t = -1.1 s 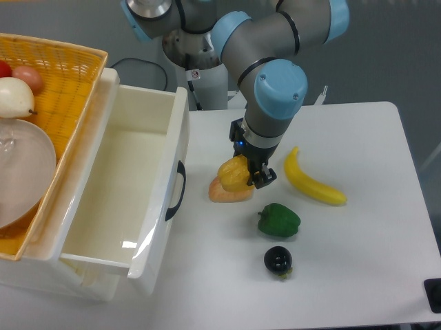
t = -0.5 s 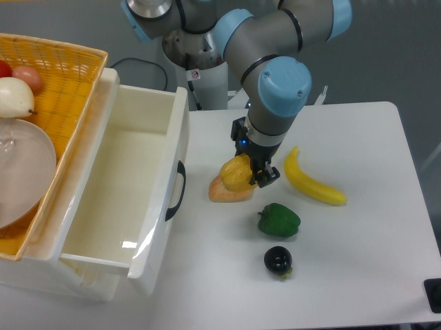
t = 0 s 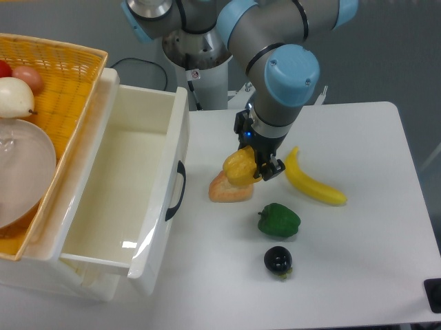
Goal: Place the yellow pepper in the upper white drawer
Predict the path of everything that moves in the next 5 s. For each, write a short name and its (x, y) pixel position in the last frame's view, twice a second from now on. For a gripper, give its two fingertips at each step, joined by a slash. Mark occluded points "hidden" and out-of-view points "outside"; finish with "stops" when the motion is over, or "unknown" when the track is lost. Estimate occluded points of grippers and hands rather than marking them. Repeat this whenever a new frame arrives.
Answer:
yellow bell pepper: (242, 166) (228, 165) (214, 158) (199, 148) (161, 144) (144, 145) (141, 146) (113, 190) (66, 227) (87, 224) (113, 203)
gripper: (252, 166)/(247, 159) (234, 161)/(228, 154) (231, 163)/(223, 156) (205, 148)/(195, 141) (165, 144)/(153, 137) (150, 145)/(136, 136) (157, 150)/(129, 131) (157, 153)/(120, 126) (166, 158)/(126, 129) (186, 170)/(148, 142) (213, 172)/(179, 144)

